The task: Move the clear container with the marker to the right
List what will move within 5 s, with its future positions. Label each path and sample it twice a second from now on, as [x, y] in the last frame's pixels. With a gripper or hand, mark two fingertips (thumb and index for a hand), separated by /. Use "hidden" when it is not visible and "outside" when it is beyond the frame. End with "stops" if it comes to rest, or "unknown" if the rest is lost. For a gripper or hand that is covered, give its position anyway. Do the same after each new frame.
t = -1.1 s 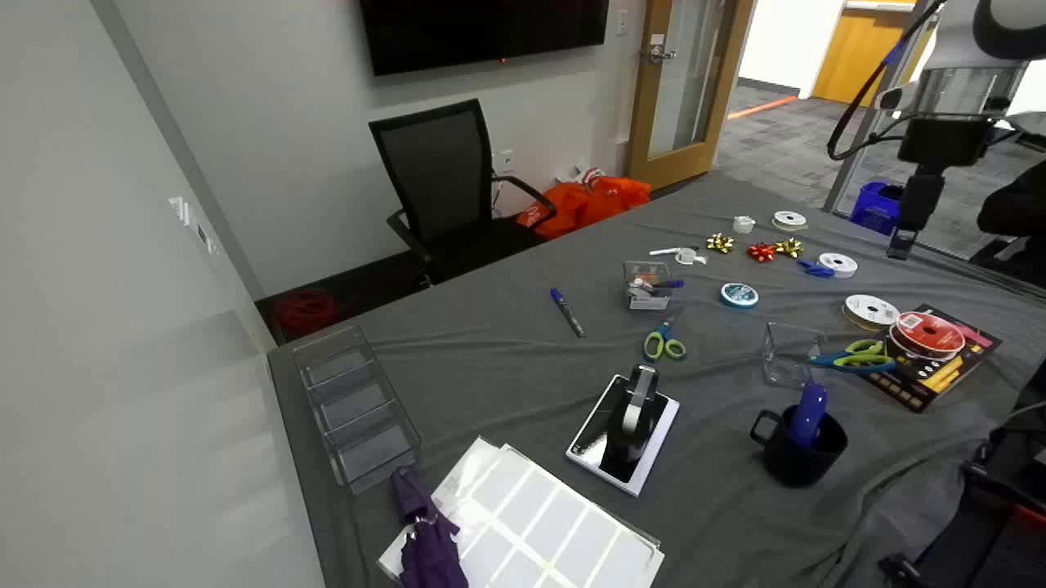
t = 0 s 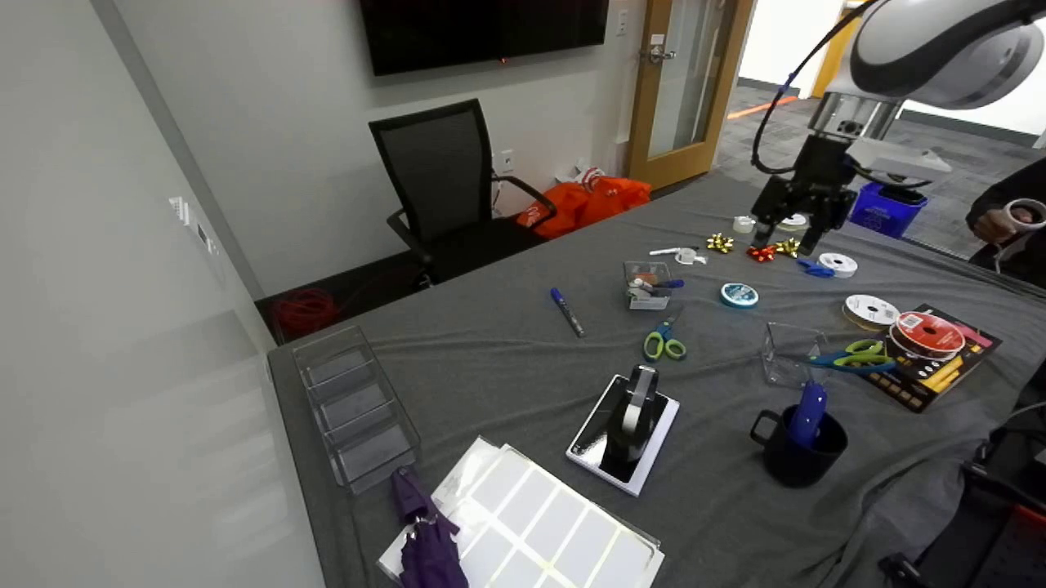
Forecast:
human hand: [1008, 217]/[1002, 234] [967, 235]/[962, 253] [956, 240]/[950, 255] outside outside [1035, 176]/[1036, 193] [1033, 183]/[1038, 196] [1033, 184]/[1040, 198] [1034, 184]/[1040, 197] [1036, 183]/[1041, 196] outside
gripper: [804, 250]/[763, 247] [730, 254]/[687, 243] [710, 252]/[668, 245] [710, 247]/[667, 240] [710, 247]/[668, 242] [702, 271]/[661, 268] [694, 275]/[655, 271] [685, 279]/[658, 276] [673, 278]/[667, 277] [668, 274]/[666, 274] [675, 269]/[673, 268]

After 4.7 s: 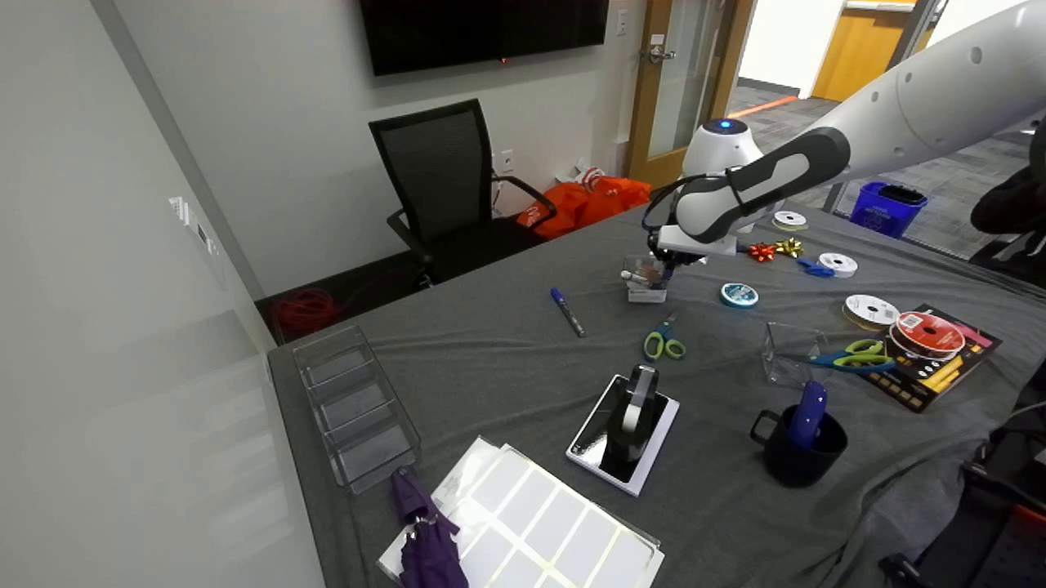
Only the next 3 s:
clear container with marker: [646, 279] [662, 275] [693, 276] [749, 284] [791, 289] [808, 298] [812, 302]
gripper: [669, 271]/[667, 271] [685, 266]/[683, 265] [714, 265]/[712, 265] [767, 270]/[765, 271] [807, 272]/[806, 272] [823, 278]/[822, 279] [832, 276]/[829, 279]

